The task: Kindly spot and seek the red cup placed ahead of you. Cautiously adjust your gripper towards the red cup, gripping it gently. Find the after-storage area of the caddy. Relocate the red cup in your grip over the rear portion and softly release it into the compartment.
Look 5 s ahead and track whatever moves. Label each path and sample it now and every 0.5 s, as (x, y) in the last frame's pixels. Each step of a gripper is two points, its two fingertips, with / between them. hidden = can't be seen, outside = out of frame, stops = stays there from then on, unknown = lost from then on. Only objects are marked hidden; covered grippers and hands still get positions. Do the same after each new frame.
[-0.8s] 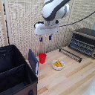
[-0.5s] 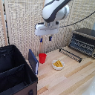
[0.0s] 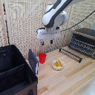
red cup: (43, 58) (43, 58) (42, 58) (42, 58) (42, 58) (42, 57) (41, 50) (40, 42) (36, 34) (27, 32) (16, 36)
gripper: (51, 43)/(44, 44) (52, 50)/(44, 51) (50, 54)/(43, 55) (50, 58)/(43, 59) (49, 58)/(44, 59) (46, 57)/(45, 57) (45, 50)/(45, 50) (45, 40)/(45, 40) (41, 34)/(40, 34) (32, 30)/(31, 30) (20, 33)/(20, 33)

